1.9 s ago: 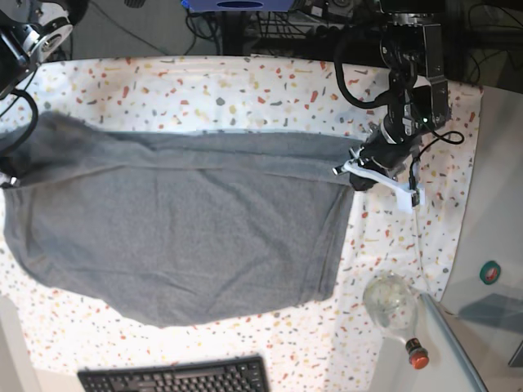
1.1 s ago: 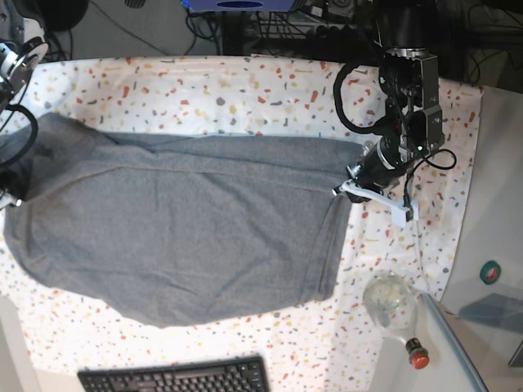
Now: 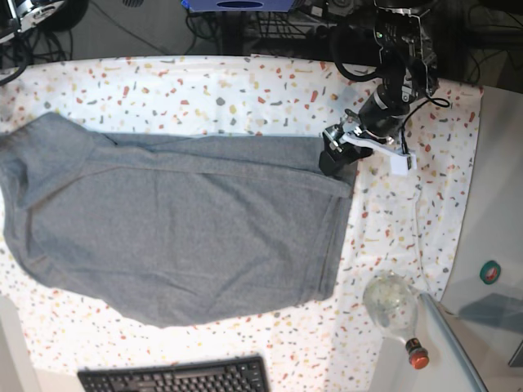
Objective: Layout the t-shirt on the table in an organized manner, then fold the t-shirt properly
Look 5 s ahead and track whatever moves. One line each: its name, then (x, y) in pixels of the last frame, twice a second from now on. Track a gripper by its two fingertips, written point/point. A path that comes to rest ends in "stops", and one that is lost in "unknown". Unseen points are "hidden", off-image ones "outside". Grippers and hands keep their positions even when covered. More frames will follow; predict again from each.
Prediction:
grey t-shirt: (174, 221) (174, 221) (174, 221) (174, 221) (174, 221) (175, 222) (177, 221) (177, 220) (179, 219) (182, 216) (173, 258)
robot's left gripper: (357, 153)/(329, 169) (339, 147)/(338, 147) (339, 148)/(338, 148) (339, 147)/(338, 147) (340, 147)/(339, 148) (340, 146)/(339, 147) (341, 146)/(340, 146) (344, 145)/(343, 146) (353, 146)/(352, 147) (353, 146)/(352, 147) (393, 166)/(392, 166)
robot's right gripper: outside outside (35, 133)/(23, 118) (39, 129)/(27, 115) (48, 129)/(41, 123) (45, 163)/(44, 163) (48, 233)/(27, 219) (13, 168)/(6, 144) (3, 155)/outside (8, 159)/(4, 136) outside

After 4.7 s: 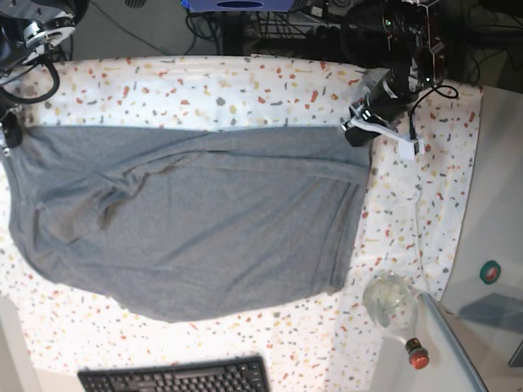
grey t-shirt: (183, 215) (166, 287) (150, 358) (156, 328) (177, 229) (189, 188) (193, 181) (191, 185) (193, 181) (202, 167) (205, 161)
robot's left gripper: (355, 143)/(354, 143) (394, 231)/(393, 231) outside outside (374, 195)/(373, 196) (382, 133)/(381, 134) (389, 115)/(388, 116) (405, 156)/(404, 157) (405, 116)/(405, 117) (409, 89)/(408, 89) (409, 76)/(409, 76)
robot's right gripper: (11, 144)/(11, 143) outside outside outside outside (5, 111)/(5, 111) (15, 103)/(14, 102) outside (2, 122)/(2, 121) (18, 91)/(18, 89) (18, 88)/(18, 86)

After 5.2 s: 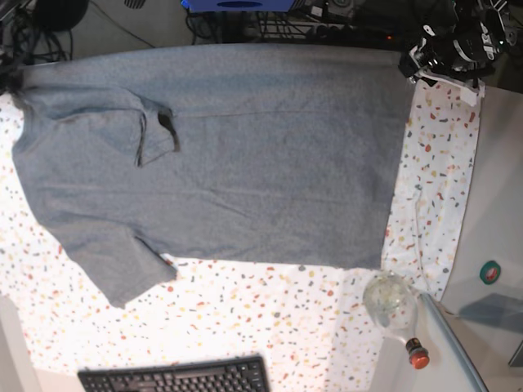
robot's left gripper: (417, 65)/(406, 74) (467, 62)/(451, 84) (451, 103)/(451, 103) (457, 100)/(448, 112) (456, 100)/(447, 112) (456, 100)/(447, 113) (456, 100)/(447, 113) (458, 99)/(449, 111) (459, 98)/(450, 111) (456, 100)/(447, 113) (416, 193)/(391, 212)
robot's right gripper: (13, 92)/(9, 77) outside (7, 180)/outside (18, 188)/(5, 173) (27, 177)/(27, 176) (24, 166)/(23, 165) (42, 151)/(33, 142) (52, 216)/(35, 199) (57, 202)/(39, 187) (54, 192)/(53, 192) (52, 221)/(51, 220)

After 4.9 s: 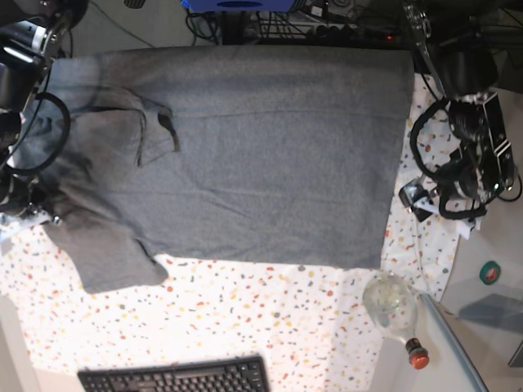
grey t-shirt: (211, 158) (210, 156) (209, 155) (208, 154) (208, 154) (208, 154) (209, 155) (211, 162) (212, 173) (210, 170) (207, 156)
robot's left gripper: (433, 179)/(407, 197) (399, 196)/(374, 212) (383, 196)/(382, 196) (399, 146)/(398, 146) (416, 193)/(395, 204) (401, 227)/(365, 244) (389, 229)/(363, 240) (384, 249)/(383, 250) (383, 287)/(382, 287) (383, 250)/(382, 250) (394, 226)/(393, 226)
robot's right gripper: (42, 222)/(41, 222) (45, 220)/(44, 219) (45, 220)/(44, 220) (45, 220)/(44, 219) (48, 220)/(47, 219) (46, 220)/(45, 219) (46, 220)/(45, 220) (39, 237)/(38, 236) (42, 271)/(41, 270) (36, 257)/(34, 256) (35, 239)/(33, 239)

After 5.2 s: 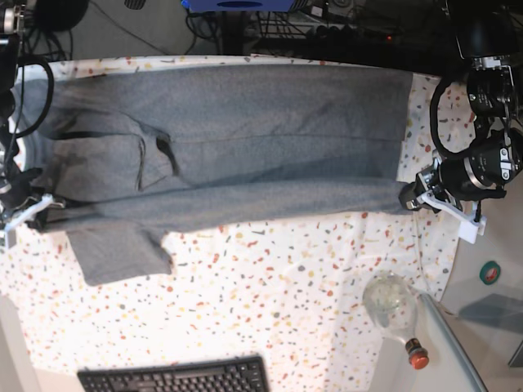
grey t-shirt: (206, 150) (204, 134) (204, 134) (203, 133) (203, 133) (203, 133) (203, 133) (203, 132) (205, 130) stops
robot's left gripper: (405, 206)/(404, 206) (410, 176)/(409, 177) (402, 167)/(401, 167) (393, 164)/(392, 165) (475, 161)/(446, 186) (521, 103)/(521, 104) (519, 91)/(519, 91) (519, 92)/(519, 92) (502, 115)/(502, 115) (495, 126)/(495, 126) (495, 125)/(495, 125)
robot's right gripper: (37, 231)/(36, 231) (21, 204)/(20, 204) (33, 181)/(32, 180) (23, 169)/(19, 167) (32, 215)/(19, 210) (77, 237)/(54, 230) (83, 239)/(60, 231) (72, 220)/(71, 220) (87, 175)/(86, 175) (94, 137)/(93, 137) (120, 121)/(118, 121)

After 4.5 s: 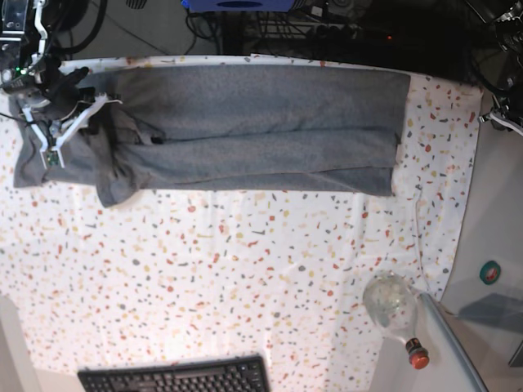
grey t-shirt: (207, 129) (207, 129) (207, 128) (207, 128) (207, 128) (217, 130) (217, 131) (197, 131) (195, 131) stops
robot's left gripper: (495, 125)/(495, 125) (496, 126)/(496, 126) (487, 142)/(453, 147) (405, 149)/(370, 153) (390, 144)/(378, 147) (424, 160)/(421, 160) (322, 150)/(319, 149) (244, 152)/(240, 152) (238, 153)/(234, 152) stops
robot's right gripper: (92, 139)/(91, 139) (120, 122)/(119, 122) (135, 127)/(104, 128) (122, 136)/(92, 136) (121, 136)/(91, 136) (98, 138)/(69, 135) (82, 146)/(54, 141) stops

